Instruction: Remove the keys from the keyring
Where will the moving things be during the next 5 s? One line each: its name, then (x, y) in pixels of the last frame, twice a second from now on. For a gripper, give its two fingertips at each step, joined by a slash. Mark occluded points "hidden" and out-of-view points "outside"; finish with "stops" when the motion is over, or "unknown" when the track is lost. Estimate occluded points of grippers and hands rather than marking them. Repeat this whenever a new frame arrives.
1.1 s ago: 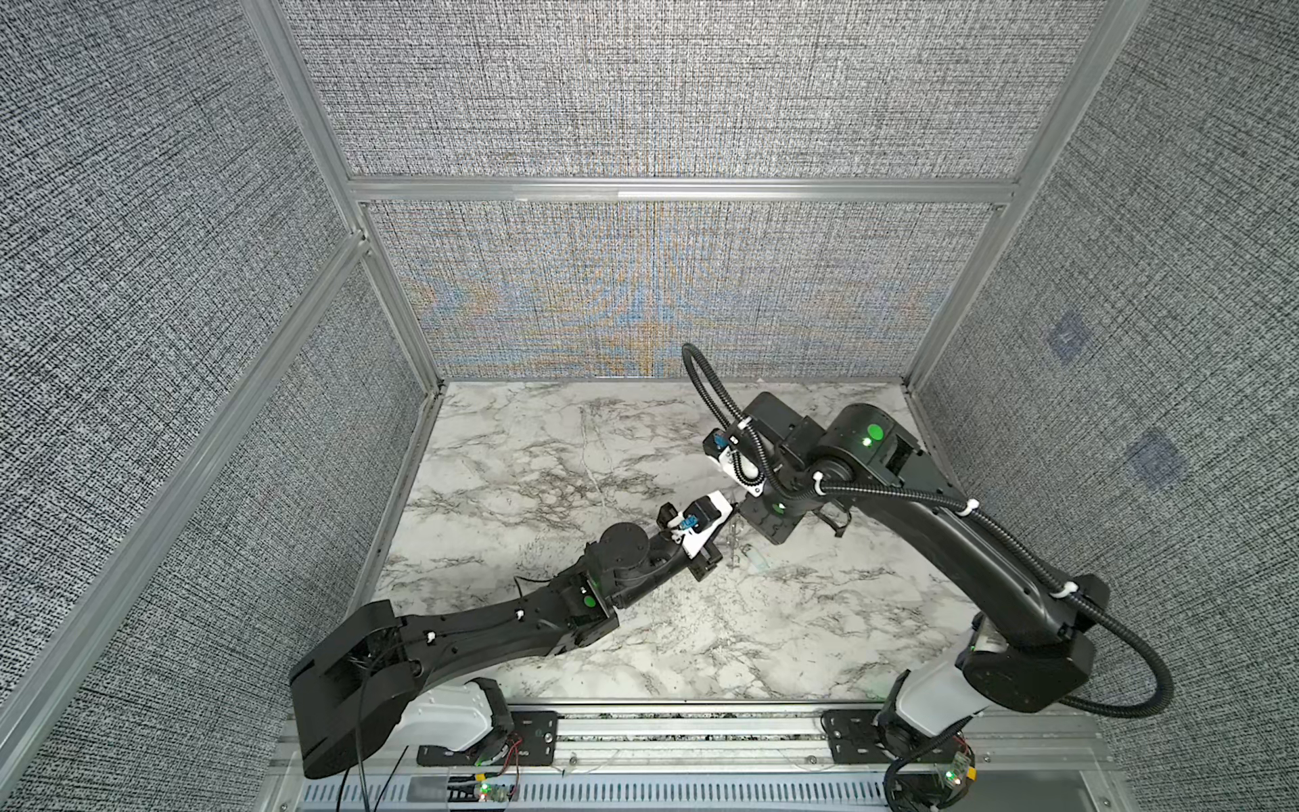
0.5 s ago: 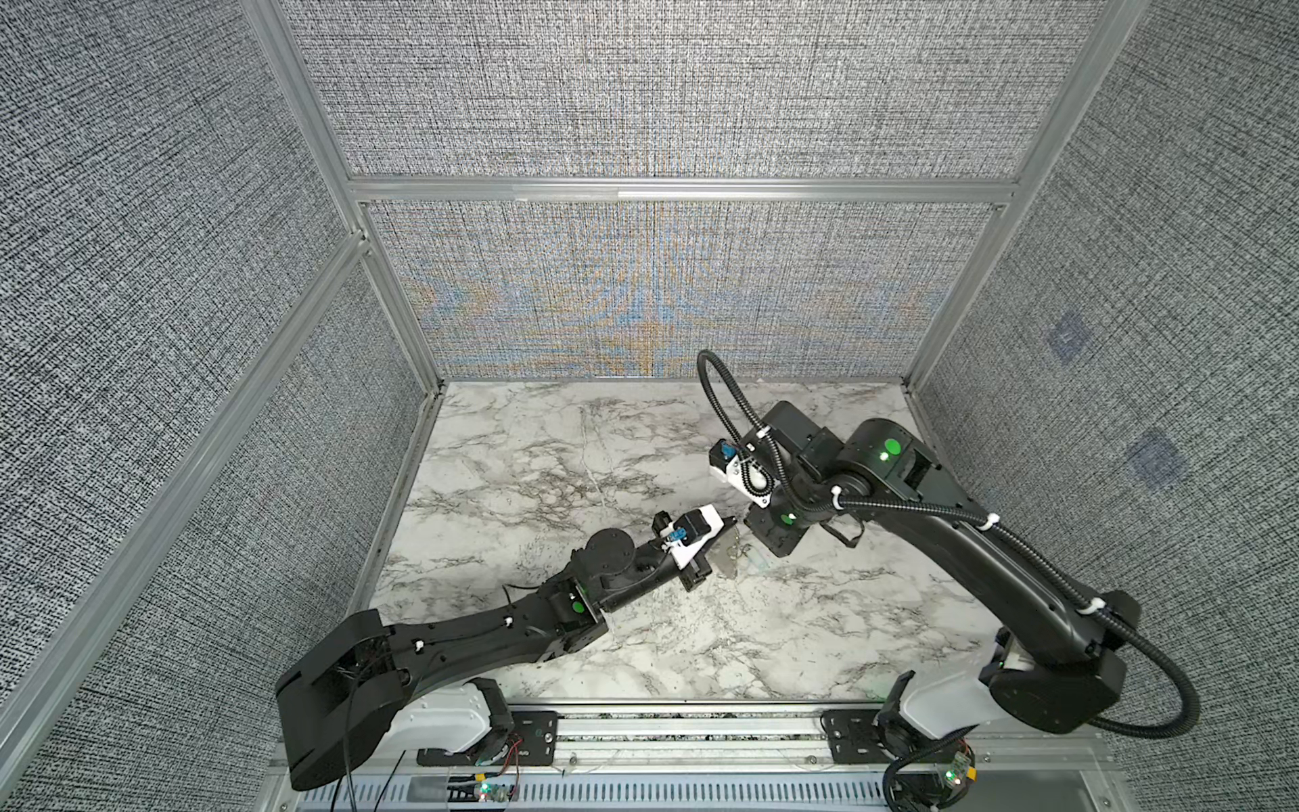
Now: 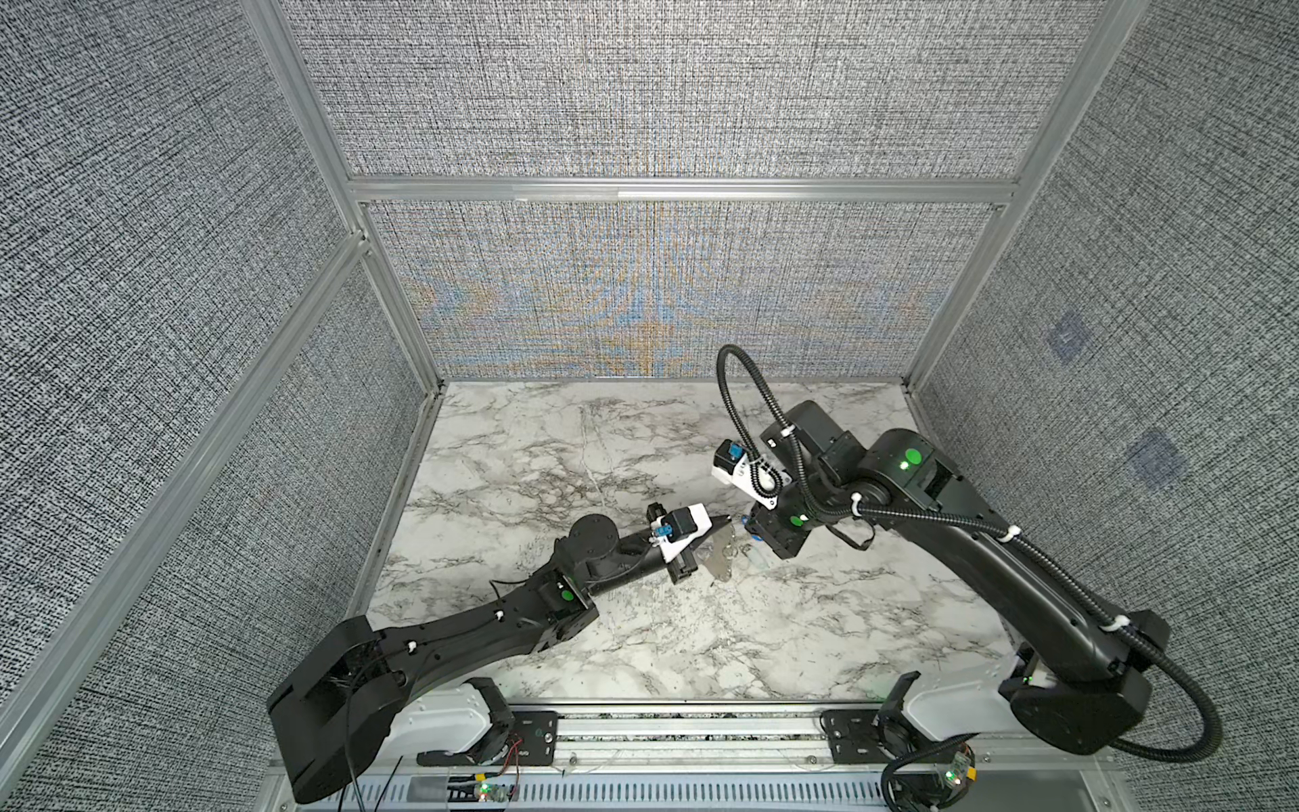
flat metal keyring plate: (717, 550) (730, 545) (737, 539) (695, 521) (649, 536) (625, 540) (617, 536) (607, 524) (597, 512) (590, 503) (589, 501)
key with blue tag: (753, 538) (752, 534) (757, 523) (763, 503) hidden hidden hidden hidden (672, 524) stops
robot's left gripper: (730, 519)/(730, 519) (734, 512)/(734, 512) (737, 501)/(737, 501) (706, 497)/(706, 497) (657, 511)/(657, 511) (622, 523)/(622, 523) (606, 513)/(606, 513) (600, 502)/(600, 502) (579, 469)/(579, 469) (574, 457)/(578, 459) (550, 444)/(571, 451)
robot's right gripper: (753, 525)/(754, 524) (748, 526)/(749, 525) (751, 514)/(752, 513) (770, 506)/(770, 505) (757, 530)/(757, 530) (713, 528)/(713, 527) (693, 520)/(695, 518) (688, 512)/(697, 501) (725, 516)/(738, 503) (770, 520)/(794, 506) (803, 513)/(856, 498)

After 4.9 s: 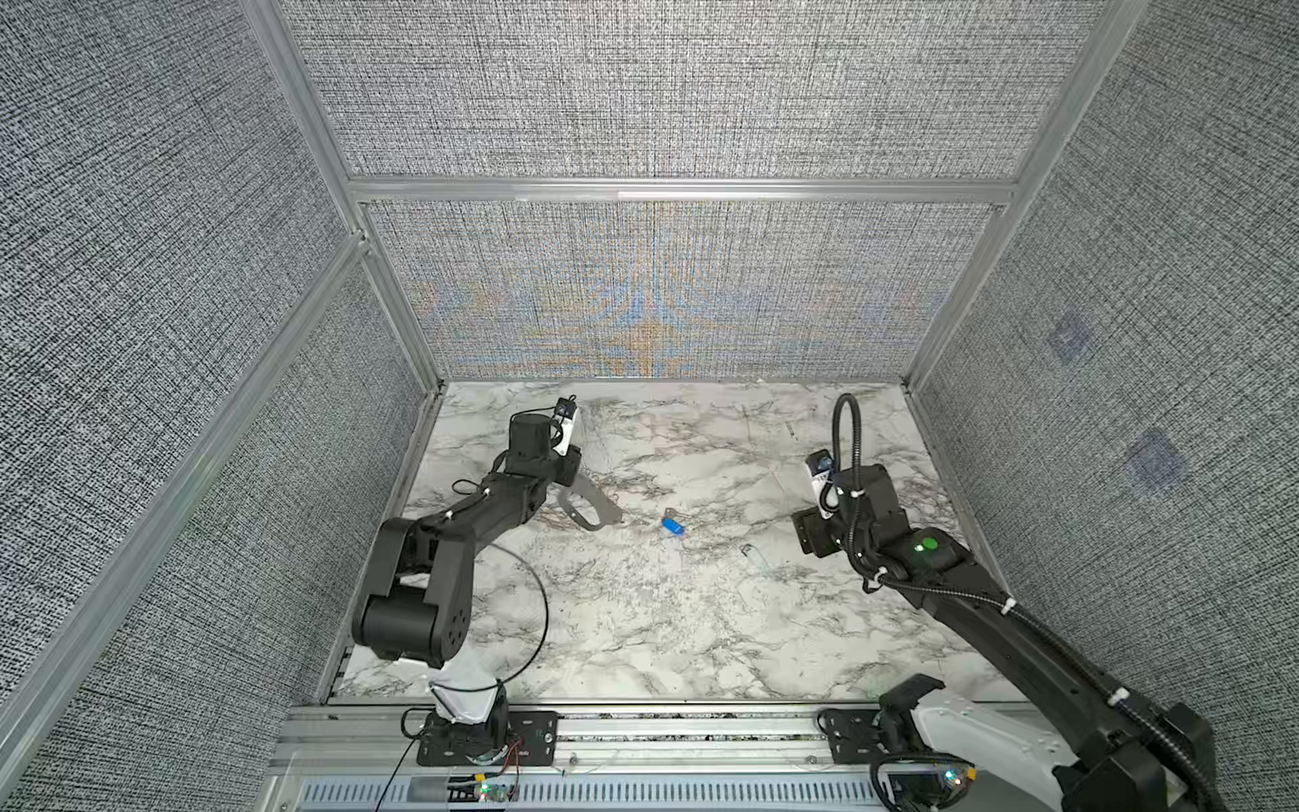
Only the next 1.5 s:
robot's left gripper: (558, 443)/(576, 450) (488, 497)/(519, 496) (474, 500)/(511, 495) (470, 496)/(514, 490)
robot's right gripper: (795, 517)/(836, 502) (844, 513)/(898, 517) (829, 492)/(880, 494) (832, 489)/(882, 491)

